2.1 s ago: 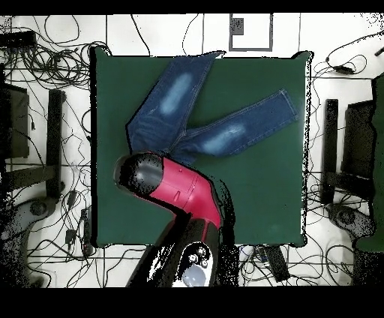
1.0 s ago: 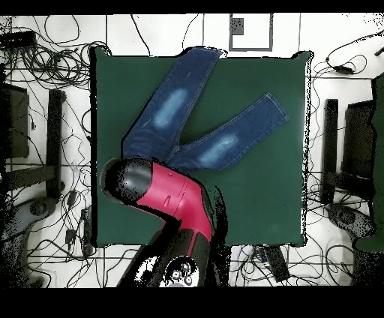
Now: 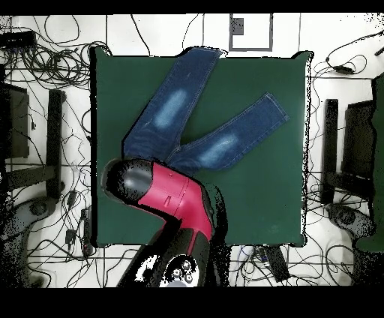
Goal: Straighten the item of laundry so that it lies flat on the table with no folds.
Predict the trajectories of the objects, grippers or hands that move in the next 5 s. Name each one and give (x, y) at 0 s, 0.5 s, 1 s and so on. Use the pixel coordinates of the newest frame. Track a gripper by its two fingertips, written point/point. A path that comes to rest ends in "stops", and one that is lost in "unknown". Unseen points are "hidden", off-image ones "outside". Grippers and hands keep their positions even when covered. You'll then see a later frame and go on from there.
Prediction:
gripper: (154, 174)/(154, 174) (162, 169)/(162, 169) (158, 162)/(169, 169) (158, 162)/(169, 168) (156, 162)/(167, 168) (155, 160)/(166, 167) (151, 160)/(162, 166) (144, 162)/(155, 168) (143, 162)/(155, 168) (146, 162)/(158, 168) (164, 157)/(174, 164)

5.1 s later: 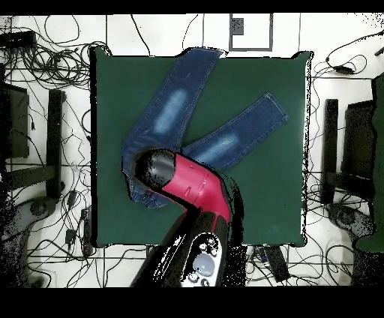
gripper: (170, 155)/(180, 162) (180, 150)/(190, 157) (180, 150)/(190, 157) (180, 149)/(190, 157) (180, 149)/(190, 156) (180, 149)/(190, 156) (180, 149)/(190, 156) (180, 149)/(190, 157) (180, 148)/(190, 156) (180, 146)/(190, 153) (188, 138)/(199, 145)

